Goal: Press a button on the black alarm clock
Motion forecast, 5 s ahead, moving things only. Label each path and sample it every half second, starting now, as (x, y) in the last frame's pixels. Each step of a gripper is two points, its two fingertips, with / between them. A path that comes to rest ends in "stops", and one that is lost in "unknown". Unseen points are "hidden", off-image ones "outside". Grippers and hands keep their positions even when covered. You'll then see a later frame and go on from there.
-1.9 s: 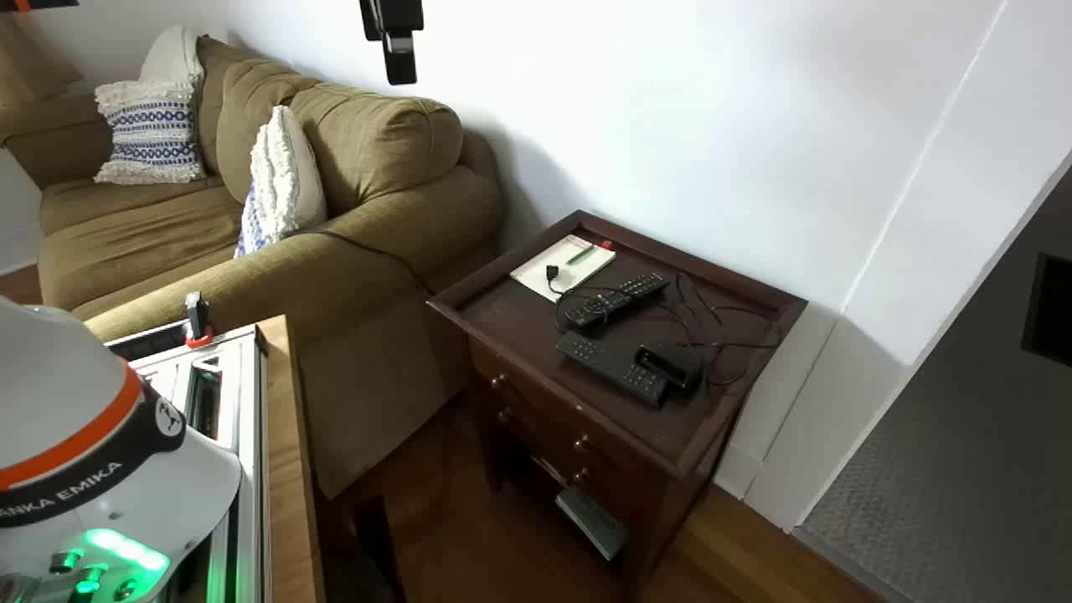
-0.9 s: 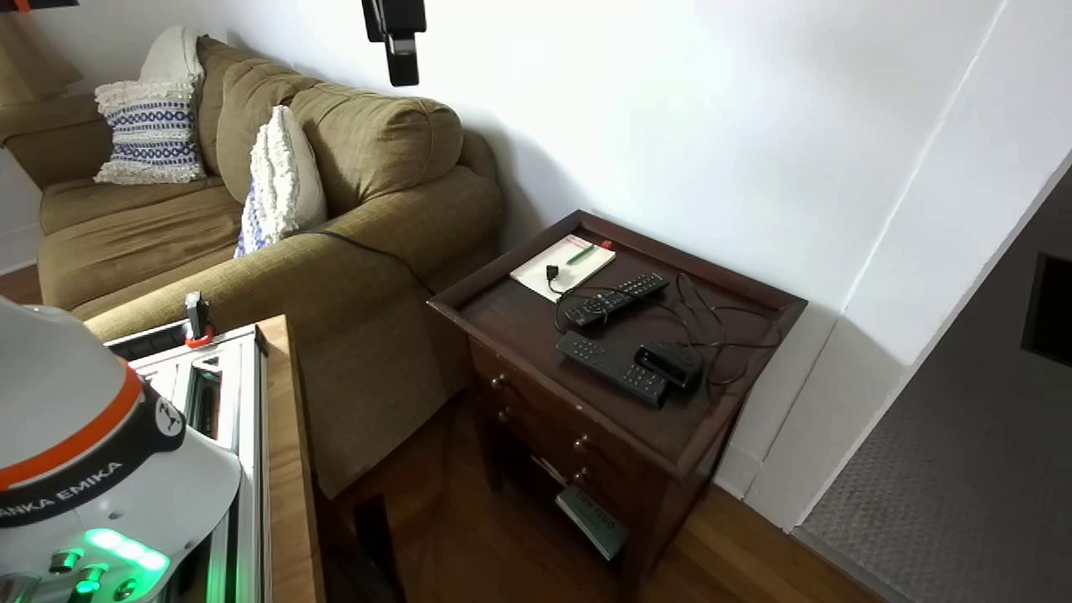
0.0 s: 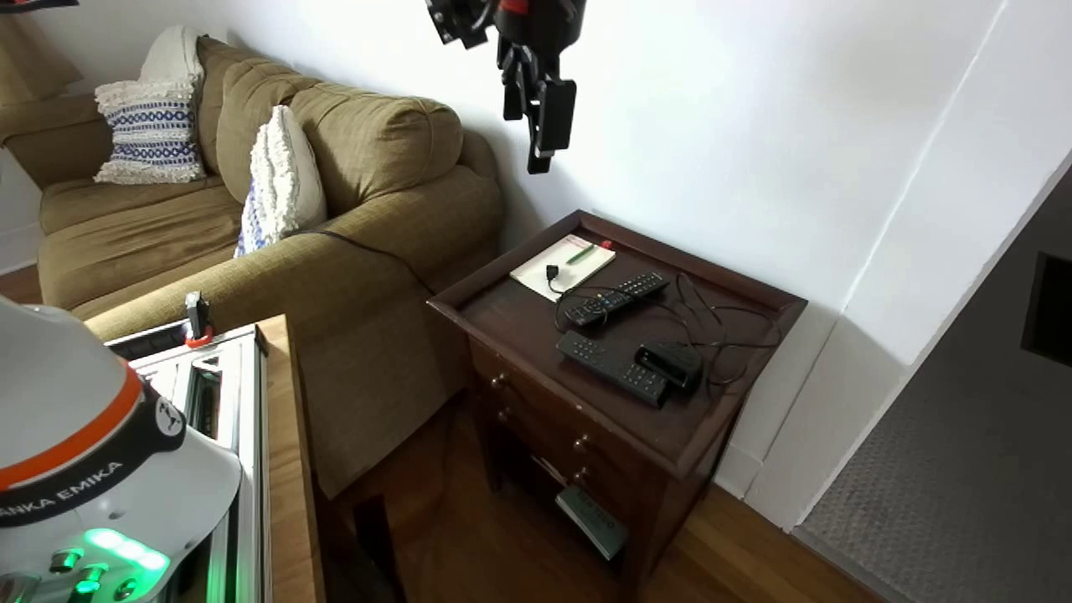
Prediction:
gripper: (539, 173)/(515, 125) (595, 231)/(572, 182) (641, 255)/(618, 207) (644, 254)/(620, 206) (649, 255)/(627, 208) (660, 283)/(642, 241) (668, 298)/(662, 282) (676, 303)/(676, 302) (679, 315)/(678, 315) (687, 334)/(687, 333) (691, 349)/(691, 349)

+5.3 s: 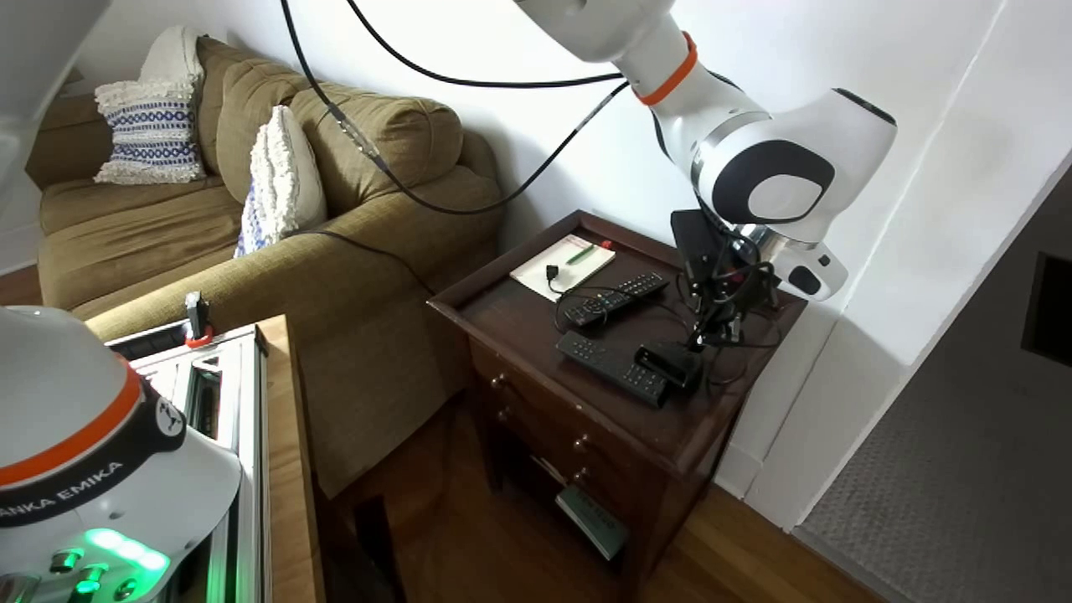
gripper: (694, 352)/(694, 352) (692, 352)/(692, 352) (692, 353)/(692, 352) (698, 356)/(698, 355) (696, 356)/(696, 356) (697, 362)/(697, 362) (697, 362)/(697, 361) (697, 360)/(697, 360) (695, 359)/(695, 359) (690, 358)/(690, 358) (727, 367)/(727, 366)

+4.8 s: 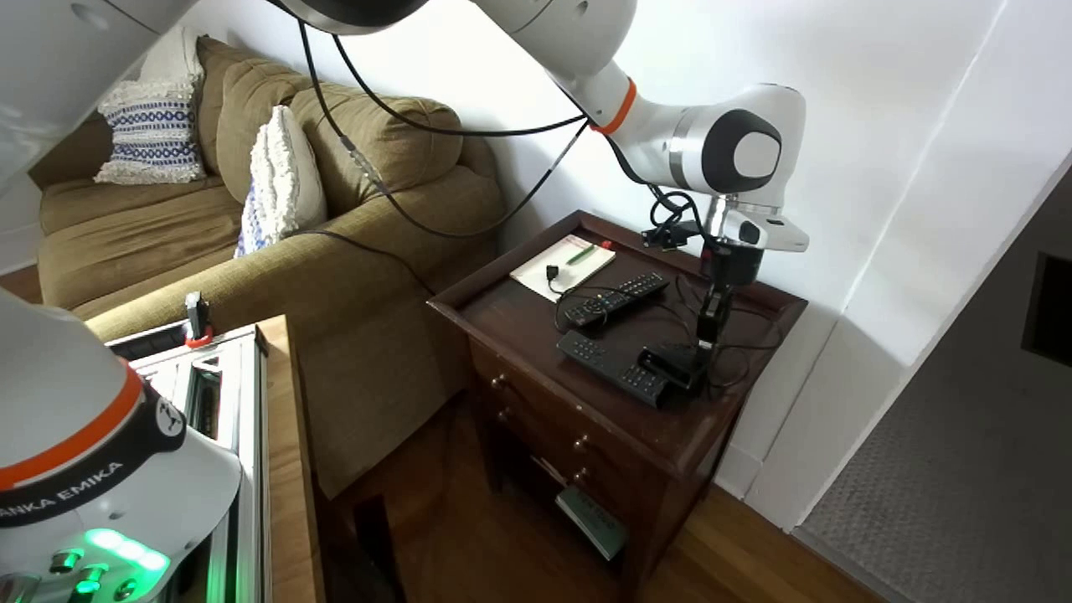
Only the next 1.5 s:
gripper: (705, 363)/(705, 363) (742, 344)/(742, 343) (717, 306)/(715, 289) (726, 280)/(702, 245)

